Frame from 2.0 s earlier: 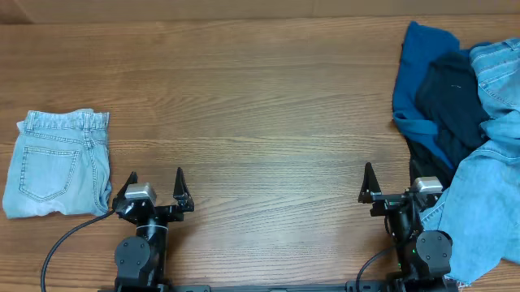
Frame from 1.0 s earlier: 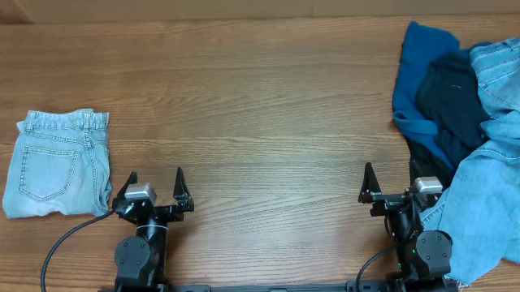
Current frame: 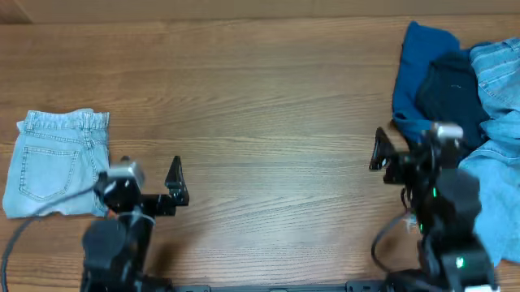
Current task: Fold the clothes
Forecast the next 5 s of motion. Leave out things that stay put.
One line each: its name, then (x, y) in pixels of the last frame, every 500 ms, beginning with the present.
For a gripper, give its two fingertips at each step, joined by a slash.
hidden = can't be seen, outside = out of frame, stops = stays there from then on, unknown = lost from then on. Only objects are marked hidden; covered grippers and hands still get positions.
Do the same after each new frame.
blue jeans with frayed hems: (490, 173) (490, 173) (490, 173) (492, 172) (448, 150) (378, 157) (378, 157) (378, 157) (378, 157) (376, 157) (298, 163)
robot's left gripper: (129, 157)/(177, 156) (138, 135)/(186, 131) (144, 135)/(190, 131) (151, 136)/(195, 131) (151, 136)/(195, 131) (149, 120)/(194, 116) (240, 129)/(270, 129) (238, 157)/(264, 146) (249, 158)/(265, 150) (253, 160)/(253, 160) (126, 147)/(155, 126)
robot's right gripper: (380, 130)/(426, 132) (456, 25)/(515, 30) outside outside (376, 59)/(376, 59) (363, 89)/(396, 84) (369, 118)/(405, 120) stops

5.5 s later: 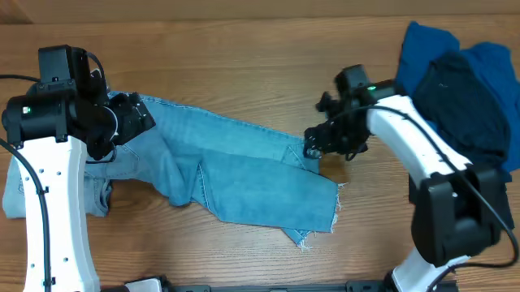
blue jeans with frayed hems: (215, 169) (215, 169) (265, 113) (282, 106) (286, 104) (286, 104) (288, 104) (288, 104) (288, 104) (299, 104) (311, 103)
robot's left gripper: (120, 139)/(151, 118) (120, 139)/(151, 118) (120, 139)/(151, 118) (132, 143)/(167, 124) (194, 112)/(229, 112) (193, 121)/(228, 120) (205, 123)/(215, 123) (184, 119)/(219, 120) (183, 119)/(219, 120) (201, 121)/(201, 121) (188, 126)/(213, 127)
robot's right gripper: (307, 155)/(338, 151) (308, 167)/(309, 167) (382, 60)/(408, 64) (388, 81)/(423, 88) (402, 61)/(432, 69) (414, 71)/(417, 72) (438, 89)/(440, 90) (440, 71)/(462, 78) (416, 80)/(436, 85) (438, 75)/(438, 75) (475, 98)/(475, 98)

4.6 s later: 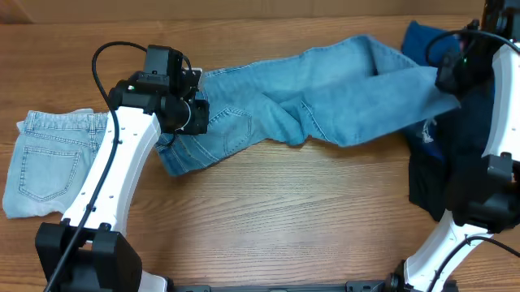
blue jeans with frayed hems: (302, 104) (314, 103) (312, 103) (301, 114) (287, 131) (287, 131) (287, 131) (287, 131) (287, 131) (297, 131) (317, 129)
robot's left gripper: (200, 123)/(201, 123) (188, 126)/(213, 127) (172, 95)/(207, 111) (191, 141)/(192, 142) (175, 111)/(203, 128) (190, 139)/(211, 147) stops
robot's right gripper: (444, 89)/(444, 89) (464, 97)/(464, 97) (455, 97)/(456, 97) (458, 101)/(468, 104) (409, 90)/(419, 92) (383, 129)/(405, 130) (423, 134)/(449, 143) (425, 130)/(445, 140) (428, 136)/(446, 143) (457, 112)/(458, 112) (510, 135)/(510, 136)

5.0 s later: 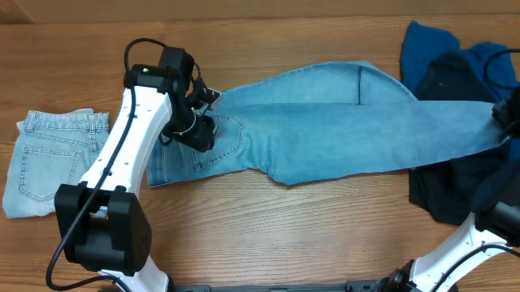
blue jeans with frayed hems: (318, 129) (313, 129) (311, 129) (304, 129) (293, 128) (292, 129) (294, 125) (295, 115) (288, 114) (277, 117) (271, 117)
robot's left gripper: (192, 138)/(212, 147) (146, 122)/(174, 121) (148, 133)/(174, 132) (156, 136)/(157, 136) (138, 143)/(138, 143) (138, 143)/(139, 143) (138, 139)/(139, 139) (133, 108)/(134, 107) (112, 113)/(113, 113) (102, 117)/(104, 116) (103, 117)/(106, 116)
robot's right gripper: (511, 136)/(511, 136) (481, 114)/(481, 114) (480, 114)/(480, 114) (480, 115)/(480, 115) (440, 70)/(464, 81) (372, 88)/(396, 86) (424, 85)/(424, 85) (439, 96)/(439, 96) (438, 84)/(466, 93) (411, 129)/(433, 141) (409, 141)/(428, 156)

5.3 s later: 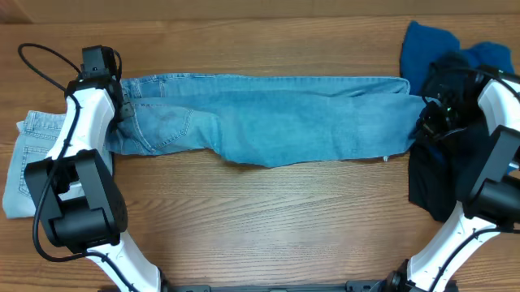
blue jeans with frayed hems: (266, 118) (259, 117) (252, 117) (254, 116) (270, 119) (281, 121) (283, 121) (283, 121) (284, 120) (288, 114) (289, 112)
robot's left gripper: (105, 117)/(108, 116) (108, 117)/(110, 116) (109, 117)/(112, 116) (109, 117)/(112, 116) (113, 117)/(116, 116) (113, 117)/(116, 116) (115, 117)/(119, 115) stops
robot's right gripper: (410, 139)/(410, 139) (310, 94)/(336, 87) (390, 140)/(418, 149) (397, 150)/(397, 151) (486, 99)/(486, 99) (392, 73)/(418, 75) (273, 138)/(291, 127) (274, 140)/(286, 132) (347, 45)/(348, 45) (478, 31)/(478, 31) (484, 80)/(484, 80)

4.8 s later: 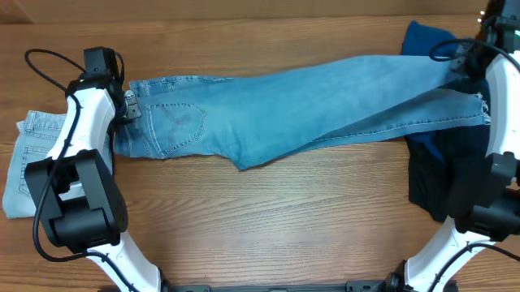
blue jeans with frayed hems: (291, 111) (285, 114) (280, 117) (280, 117) (280, 117) (280, 117) (280, 117) (280, 117) (280, 117) (287, 115) (288, 115)
robot's right gripper: (474, 66)/(474, 66) (485, 84)/(490, 85) (468, 84)/(482, 89) (452, 93)/(466, 97) (454, 89)/(470, 97) (452, 103)/(454, 104) (472, 81)/(478, 84) (452, 105)/(465, 111) (458, 101)/(459, 101) (476, 74)/(476, 75) (475, 74)/(477, 75)

